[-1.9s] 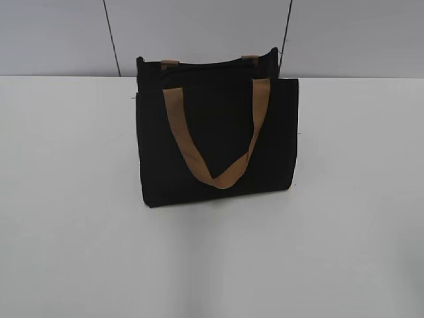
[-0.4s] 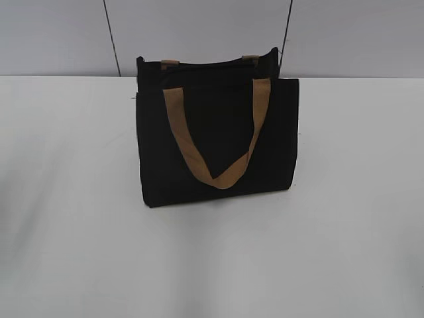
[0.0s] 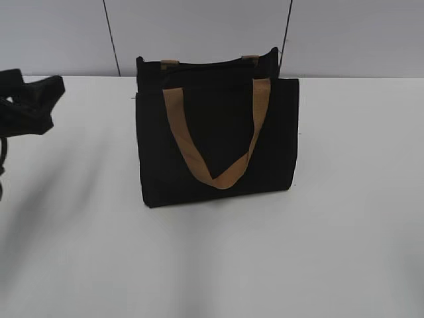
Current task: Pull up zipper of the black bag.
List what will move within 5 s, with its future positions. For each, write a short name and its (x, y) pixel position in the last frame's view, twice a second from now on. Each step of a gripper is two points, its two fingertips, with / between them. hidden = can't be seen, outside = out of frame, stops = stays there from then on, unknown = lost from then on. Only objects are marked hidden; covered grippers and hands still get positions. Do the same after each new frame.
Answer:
metal zipper pull with ring: hidden hidden hidden hidden (138, 107) (133, 84) (128, 61) (143, 73) (147, 72) (148, 68) (149, 65)
robot's left gripper: (18, 76)/(54, 82) (109, 137)/(133, 146) (147, 145)/(164, 157) (156, 139)/(159, 141) (149, 128)/(149, 128) (127, 83)/(127, 83) (122, 67)/(122, 67) (121, 63)/(121, 63) (122, 36)/(122, 36) (122, 36)/(122, 36) (123, 33)/(123, 33)
robot's right gripper: outside outside outside outside outside outside outside (379, 143)/(403, 112) (231, 123)/(245, 95) (140, 106)/(156, 86) (137, 95)/(155, 82)

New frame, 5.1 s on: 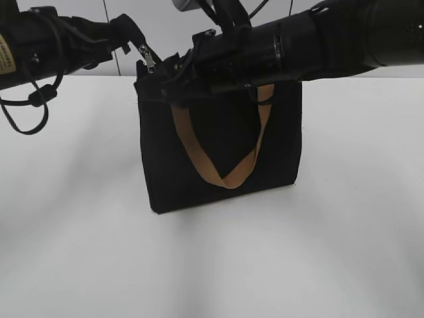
metal zipper pull with ring: (150, 64) (152, 62) (153, 59) (153, 55) (182, 61) (234, 57) (266, 61) (264, 68) (260, 71) stops
robot's left gripper: (123, 33)/(123, 33) (124, 33)/(124, 33) (126, 37)/(126, 37) (107, 72)/(107, 72) (101, 82)/(101, 82) (91, 91)/(91, 91) (90, 91)/(90, 91) (62, 84)/(89, 85) (40, 109)/(76, 109) outside outside
robot's right gripper: (139, 90)/(158, 79) (141, 83)/(159, 79) (154, 79)/(154, 79) (156, 63)/(156, 63) (192, 63)/(192, 63) (248, 60)/(248, 60) (286, 57)/(286, 57) (271, 58)/(289, 55) (296, 80)/(317, 73) (341, 121)/(362, 109) outside

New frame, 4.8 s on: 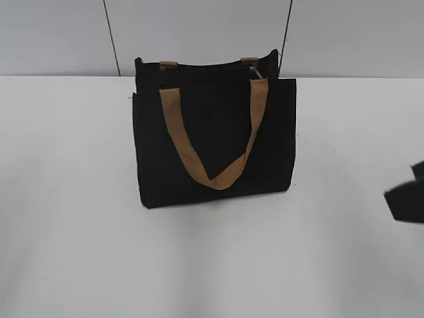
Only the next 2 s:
robot's right gripper: (394, 211)/(416, 183) outside stops

